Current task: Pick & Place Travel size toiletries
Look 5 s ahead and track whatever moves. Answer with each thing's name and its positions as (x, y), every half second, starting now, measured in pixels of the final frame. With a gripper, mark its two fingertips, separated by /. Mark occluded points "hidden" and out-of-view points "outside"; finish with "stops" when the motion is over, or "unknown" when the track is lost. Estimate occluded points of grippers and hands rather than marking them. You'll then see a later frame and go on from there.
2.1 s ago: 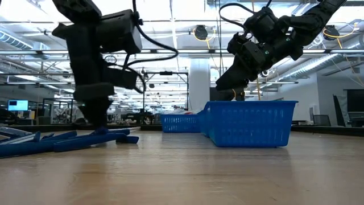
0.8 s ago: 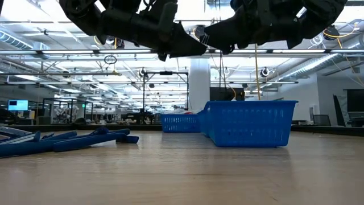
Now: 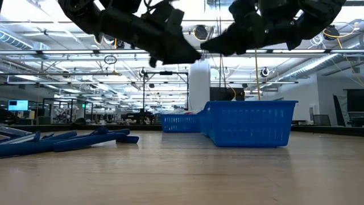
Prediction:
blue disposable razor: (17, 140) (17, 140) (17, 140) (17, 140) (20, 142) (24, 146) (24, 146) (23, 146) (46, 132) (103, 98) (160, 64)
blue disposable razor: (35, 146) (35, 146) (35, 146) (35, 146) (43, 147) (56, 149) stops
blue disposable razor: (11, 134) (11, 134) (11, 134) (11, 134) (11, 134) hidden hidden hidden hidden hidden (1, 136)
robot's left gripper: (197, 59)/(201, 55) (172, 80)/(183, 78) (173, 83)/(183, 81) (148, 113)/(149, 112) (86, 135)/(95, 129) outside/(9, 139) outside/(19, 144) outside (30, 152)/(32, 152) (107, 107)/(108, 107) (169, 52)/(169, 52)
robot's right gripper: (203, 49)/(202, 49) (225, 96)/(225, 97) (221, 91)/(221, 93) (221, 90)/(220, 92) (213, 80)/(213, 81) (206, 65)/(206, 66) (206, 67)/(207, 68) (206, 67)/(207, 68) (206, 67)/(207, 69) (207, 68)/(208, 70) (205, 57)/(204, 61)

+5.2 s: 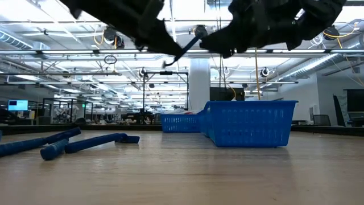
blue disposable razor: (183, 51) (189, 50) (200, 52) (231, 65) (254, 76) (261, 81) hidden hidden hidden hidden hidden
robot's left gripper: (182, 53)/(182, 53) (197, 49)/(197, 49) (198, 47)/(198, 46) (172, 81)/(178, 79) (166, 87)/(174, 84) (166, 87)/(174, 84) (166, 87)/(174, 83) (166, 87)/(174, 83) (155, 102)/(161, 94) (109, 127)/(116, 115) (106, 159)/(114, 157)
robot's right gripper: (202, 41)/(200, 46) (199, 37)/(197, 42) (199, 38)/(198, 38) (218, 50)/(217, 51) (253, 74)/(251, 76) (244, 71)/(237, 80) (240, 57)/(230, 71) (244, 38)/(230, 54) (237, 45)/(226, 59) stops

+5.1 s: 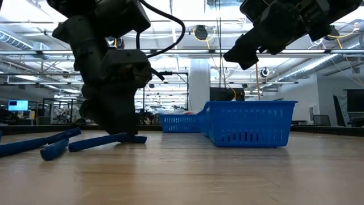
blue disposable razor: (106, 141) (136, 92) (166, 42) (193, 22) (202, 32) (207, 43) (237, 73) (241, 83) hidden hidden hidden
blue disposable razor: (55, 149) (42, 149) (30, 150) (23, 150) stops
blue disposable razor: (1, 136) (4, 137) (7, 139) stops
robot's left gripper: (105, 159)/(113, 157) (115, 154)/(116, 154) (173, 23)/(173, 22) (205, 9)/(205, 8) (210, 13)/(211, 11) (198, 22)/(202, 17) (168, 53)/(178, 52) (166, 58)/(176, 57) (164, 62)/(174, 60) (140, 99)/(140, 92) outside
robot's right gripper: (236, 45)/(225, 57) (236, 45)/(225, 58) (217, 51)/(214, 58) (197, 28)/(196, 39) (192, 32)/(192, 35) (196, 55)/(196, 56) (242, 91)/(242, 92) (246, 92)/(240, 100) (250, 89)/(239, 106) (244, 90)/(235, 104) (246, 93)/(236, 106)

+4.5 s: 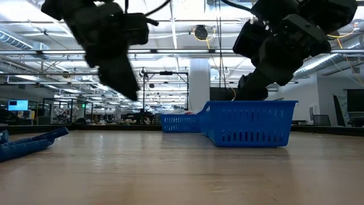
blue disposable razor: (23, 150) (23, 150) (23, 150) (19, 133) (14, 113) (141, 30) (192, 43) (205, 34) (210, 30) (209, 34) (212, 33)
blue disposable razor: (34, 141) (34, 141) (34, 141) (72, 140) (118, 140) (113, 138) stops
blue disposable razor: (9, 141) (9, 141) (9, 141) (45, 141) (91, 141) (77, 141) stops
robot's left gripper: (140, 99)/(140, 92) outside outside outside (17, 126)/(16, 126) (140, 32)/(140, 32) (192, 40)/(192, 40) (214, 24)/(214, 23) (213, 30)/(214, 29) (211, 43)/(212, 41) (213, 37)/(214, 35)
robot's right gripper: (244, 90)/(235, 104) (246, 93)/(236, 106) (245, 92)/(235, 105) (245, 92)/(235, 105) (228, 88)/(223, 98) (198, 26)/(195, 43) (200, 20)/(195, 37) (199, 24)/(197, 33) (201, 20)/(198, 26) (201, 27)/(198, 32) (204, 21)/(200, 30)

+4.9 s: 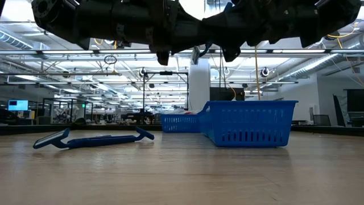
blue disposable razor: (212, 34) (213, 31) (206, 20) (205, 19) (208, 25) (211, 31) (243, 57) (281, 95) (287, 102) stops
blue disposable razor: (113, 138) (113, 138) (113, 138) (113, 138) (113, 138) (113, 138) (113, 138) (113, 138) (113, 138) (115, 138) (121, 138)
blue disposable razor: (77, 141) (77, 141) (77, 141) (77, 141) (77, 141) (77, 141) (77, 141) (77, 141) (77, 141) (77, 141) (55, 139)
robot's left gripper: (213, 39)/(214, 36) (213, 30)/(214, 29) (207, 10)/(207, 9) (207, 8)/(207, 8) (213, 14)/(213, 13) (216, 17)/(217, 16) (192, 43)/(200, 45) (184, 63)/(195, 66) (178, 71)/(183, 75) (127, 139)/(130, 142) (121, 160)/(123, 163)
robot's right gripper: (204, 24)/(201, 32) (205, 26)/(202, 34) (211, 25)/(207, 34) (218, 1)/(212, 11) outside/(210, 3) (213, 1)/(212, 1) (231, 37)/(230, 38) (246, 53)/(237, 64) (243, 40)/(230, 58) stops

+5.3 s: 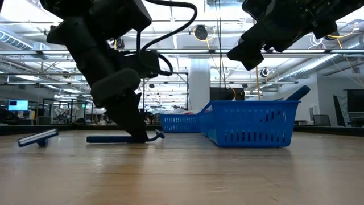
blue disposable razor: (126, 138) (151, 70) (186, 8) (192, 3) (202, 11) (208, 20) (237, 63) (220, 103) (214, 111) stops
blue disposable razor: (39, 138) (47, 138) (47, 138) (47, 138) (47, 138) (47, 138) (47, 138) (47, 138) (46, 138) (45, 138) (59, 123)
robot's left gripper: (125, 159)/(125, 160) (173, 61)/(173, 61) outside outside outside outside (173, 33)/(182, 36) (168, 49)/(175, 54) (71, 124)/(59, 128) (25, 149)/(5, 154) (14, 156)/(12, 156)
robot's right gripper: (241, 40)/(229, 56) (237, 40)/(226, 54) (214, 16)/(207, 32) outside/(189, 10) (191, 4)/(189, 12) (191, 28)/(191, 29) (242, 65)/(240, 68) (245, 66)/(235, 80) stops

